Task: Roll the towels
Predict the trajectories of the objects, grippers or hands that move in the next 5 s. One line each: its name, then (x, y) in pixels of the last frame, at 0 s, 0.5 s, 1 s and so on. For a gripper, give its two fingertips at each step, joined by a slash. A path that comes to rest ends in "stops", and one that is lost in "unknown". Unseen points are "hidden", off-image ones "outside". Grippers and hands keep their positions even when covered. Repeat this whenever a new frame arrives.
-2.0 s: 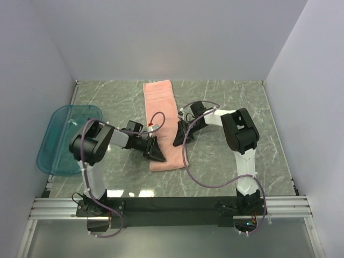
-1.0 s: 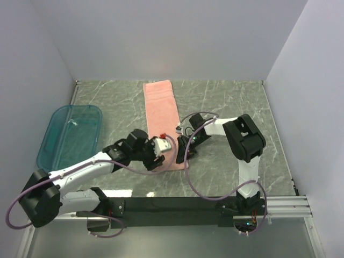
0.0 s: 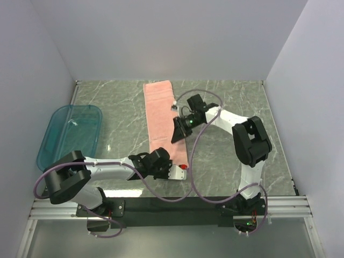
robot's left gripper: (169, 172)/(169, 172) (167, 171)/(167, 171) (164, 151)/(164, 151) (162, 144)/(162, 144) (162, 144)/(162, 144) (158, 142)/(160, 145) (145, 140)/(149, 151) (158, 148)/(161, 162) (157, 156)/(157, 159) (157, 154)/(157, 156) (157, 153)/(157, 155)
robot's right gripper: (172, 142)/(172, 142) (170, 147)/(171, 147) (169, 148)/(170, 147) (170, 131)/(173, 131) (175, 141)/(179, 142) (177, 146)/(178, 146) (177, 146)/(178, 146) (176, 146)/(178, 146) (176, 146)/(179, 146) (205, 126)/(214, 123) (193, 159)/(195, 149)

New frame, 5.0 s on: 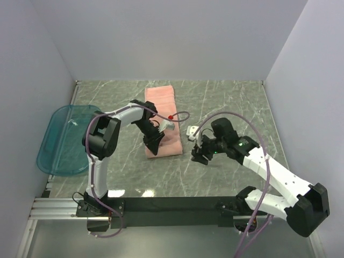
pink towel: (162, 122) (162, 122) (162, 124) (161, 130) (161, 136) (162, 135) (162, 135) (162, 135) (162, 133) stops
robot's left gripper: (157, 153)/(157, 155) (157, 153)/(157, 154) (156, 152)/(157, 154) (155, 160)/(156, 161) (145, 143)/(149, 142) (128, 123)/(135, 128) (155, 152)/(158, 166) (159, 159)/(160, 167) (160, 162)/(160, 163) (160, 158)/(160, 159) (161, 157)/(161, 158)
robot's right gripper: (191, 159)/(194, 148) (173, 156)/(174, 144) (169, 154)/(168, 150) (169, 160)/(169, 160) (171, 167)/(171, 167) (171, 165)/(171, 165) (170, 163)/(170, 163) (169, 162)/(169, 162) (181, 143)/(182, 143) (204, 136)/(207, 134) (186, 154)/(187, 143)

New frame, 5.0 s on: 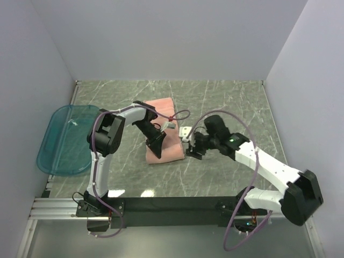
pink towel: (163, 132) (162, 134) (161, 136) (160, 137) (163, 135) (164, 135) (167, 135) (173, 138) stops
robot's left gripper: (161, 157)/(161, 158) (161, 157)/(161, 158) (154, 154)/(156, 155) (135, 123)/(139, 124) (146, 144)/(149, 153) (156, 150)/(155, 163) (161, 155)/(161, 157) (170, 161)/(170, 163) (170, 156)/(171, 157) stops
robot's right gripper: (186, 154)/(187, 143) (173, 159)/(171, 149) (167, 153)/(167, 153) (165, 157)/(165, 157) (167, 153)/(167, 153) (167, 153)/(167, 153) (171, 144)/(172, 143) (202, 96)/(207, 92) (213, 104)/(224, 90) (193, 155)/(194, 144) (184, 154)/(183, 150)

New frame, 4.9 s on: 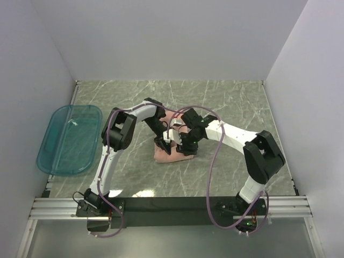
pink towel: (173, 138) (164, 137) (151, 136) (148, 138) (150, 137) (150, 137) (151, 138) (151, 138) (153, 140) stops
robot's left gripper: (169, 155)/(170, 154) (160, 153)/(163, 152) (144, 149)/(148, 146) (121, 117)/(126, 117) (134, 140)/(139, 151) (141, 145)/(142, 160) (143, 146)/(143, 157) (145, 152)/(145, 153) (150, 154)/(150, 155) (152, 150)/(153, 150) (152, 150)/(152, 150)
robot's right gripper: (185, 155)/(184, 148) (177, 151)/(177, 150) (163, 151)/(162, 149) (159, 153)/(159, 152) (158, 153)/(158, 152) (158, 153)/(158, 153) (158, 153)/(158, 153) (162, 144)/(165, 139) (189, 130)/(193, 119) (185, 157)/(186, 141) (166, 156)/(163, 141)

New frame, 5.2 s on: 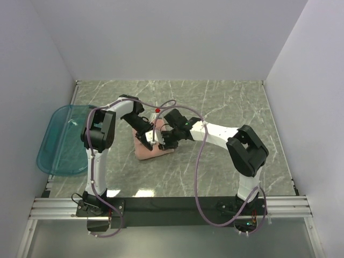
pink towel: (153, 140) (151, 139) (150, 143) (148, 145) (148, 144) (150, 145) (152, 146) (154, 149) (157, 152) stops
robot's left gripper: (152, 149)/(153, 150) (143, 137)/(146, 139) (141, 134)/(144, 134) (139, 132)/(143, 132) (123, 113)/(129, 117) (142, 146)/(142, 157) (147, 153)/(147, 156) (153, 157)/(153, 160) (154, 156)/(154, 156) (153, 154)/(154, 154) (153, 153)/(154, 154)
robot's right gripper: (163, 150)/(161, 145) (160, 148)/(160, 146) (159, 152)/(158, 151) (157, 154)/(157, 153) (156, 153)/(156, 153) (157, 155)/(157, 155) (158, 152)/(159, 152) (179, 114)/(184, 110) (209, 134)/(212, 128) (176, 153)/(174, 137) (164, 161)/(160, 147)

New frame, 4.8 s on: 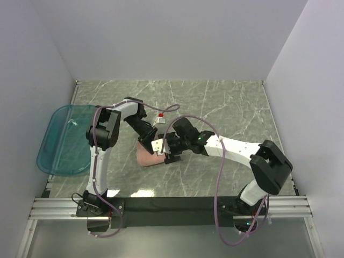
pink towel: (156, 151) (155, 150) (152, 150) (153, 147) (153, 147) (154, 147) (154, 147) (154, 146) (153, 142) stops
robot's left gripper: (153, 154)/(154, 154) (151, 152)/(153, 152) (131, 127)/(134, 128) (131, 138)/(137, 138) (140, 145)/(144, 144) (144, 144)/(144, 144) (144, 144)/(144, 144) (143, 143)/(144, 143) (130, 127)/(135, 128) (135, 139)/(141, 153) (149, 137)/(152, 154)
robot's right gripper: (165, 158)/(161, 143) (161, 155)/(160, 151) (159, 154)/(158, 150) (159, 150)/(159, 148) (159, 150)/(159, 148) (165, 151)/(167, 139) (163, 157)/(163, 140) (160, 148)/(160, 141) (158, 143)/(158, 139) (158, 144)/(158, 140) (159, 146)/(158, 142)

